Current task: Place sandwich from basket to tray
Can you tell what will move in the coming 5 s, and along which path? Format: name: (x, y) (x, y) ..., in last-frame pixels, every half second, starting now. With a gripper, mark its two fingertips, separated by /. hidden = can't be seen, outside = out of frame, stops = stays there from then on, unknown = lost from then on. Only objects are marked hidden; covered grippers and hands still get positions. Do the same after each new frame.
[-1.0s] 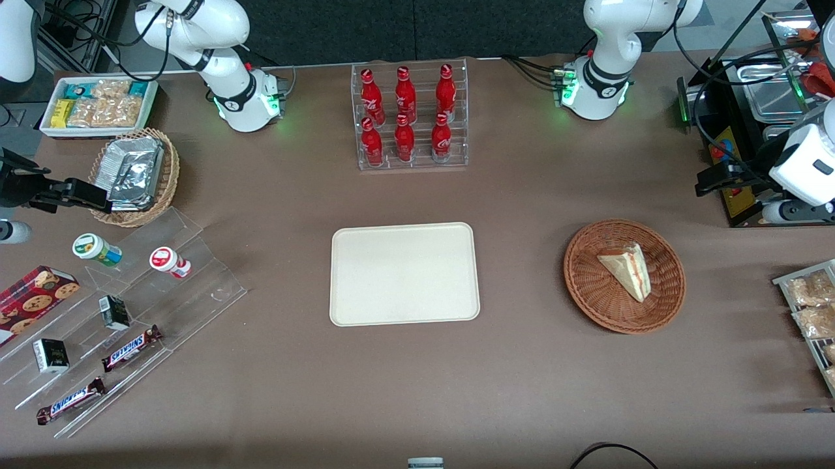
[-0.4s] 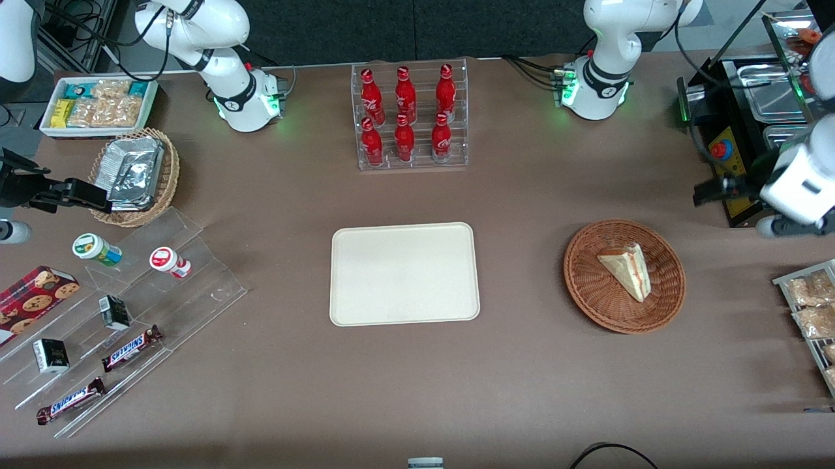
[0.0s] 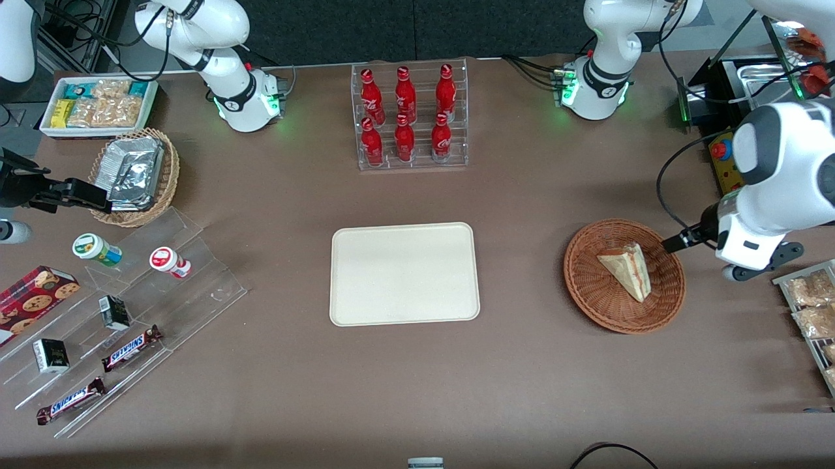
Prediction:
triangular sandwich: (628, 270) (628, 270) (628, 268) (629, 267) (619, 266) (534, 267) (450, 268) (425, 271) stops
gripper: (668, 245)/(706, 228) (639, 268)/(664, 243) (615, 271)/(638, 247) (623, 266)/(633, 255) (621, 249)/(628, 244) (508, 234)/(514, 232) (430, 243)/(436, 242) (424, 253)/(430, 252) (412, 254)/(433, 251) (427, 249)/(466, 240) (532, 233)/(576, 211)

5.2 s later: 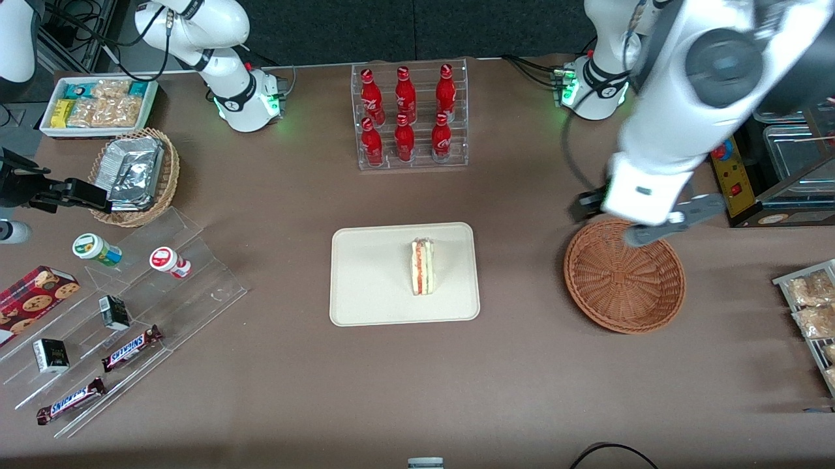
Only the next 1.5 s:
gripper: (584, 220)/(632, 199) (681, 187)/(733, 176) (711, 167)/(763, 163) (700, 169)/(752, 166)

